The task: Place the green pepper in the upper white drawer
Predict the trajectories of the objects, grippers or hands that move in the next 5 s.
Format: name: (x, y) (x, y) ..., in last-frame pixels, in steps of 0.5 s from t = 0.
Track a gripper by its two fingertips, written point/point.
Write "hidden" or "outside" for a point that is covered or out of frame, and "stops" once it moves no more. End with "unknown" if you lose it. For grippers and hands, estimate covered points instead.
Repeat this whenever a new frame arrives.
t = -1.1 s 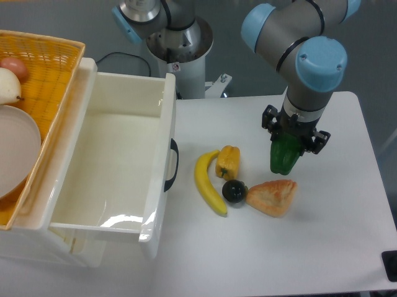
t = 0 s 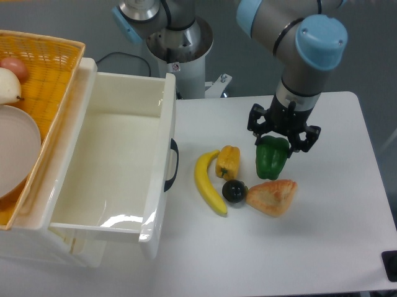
green bell pepper: (272, 158) (247, 154) (209, 145) (167, 141) (132, 141) (121, 146) (118, 153) (116, 160) (118, 170) (118, 175) (118, 175)
gripper: (276, 152)/(265, 149) (252, 150)/(241, 146) (213, 140)/(201, 137) (170, 137)/(158, 132) (135, 139)/(123, 134) (125, 145)/(114, 140) (121, 157)/(109, 151) (126, 162)/(105, 150) (128, 166)/(99, 149) (131, 170)/(96, 150) (140, 161)/(102, 141)

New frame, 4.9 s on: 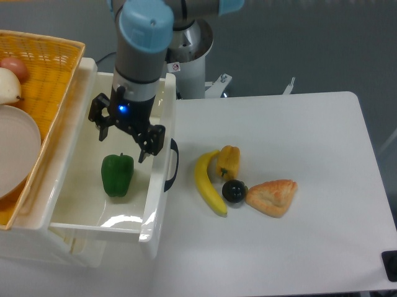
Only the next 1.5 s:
gripper: (137, 162)/(100, 142) (165, 148)/(124, 131) (235, 144)/(192, 134) (299, 148)/(260, 138)

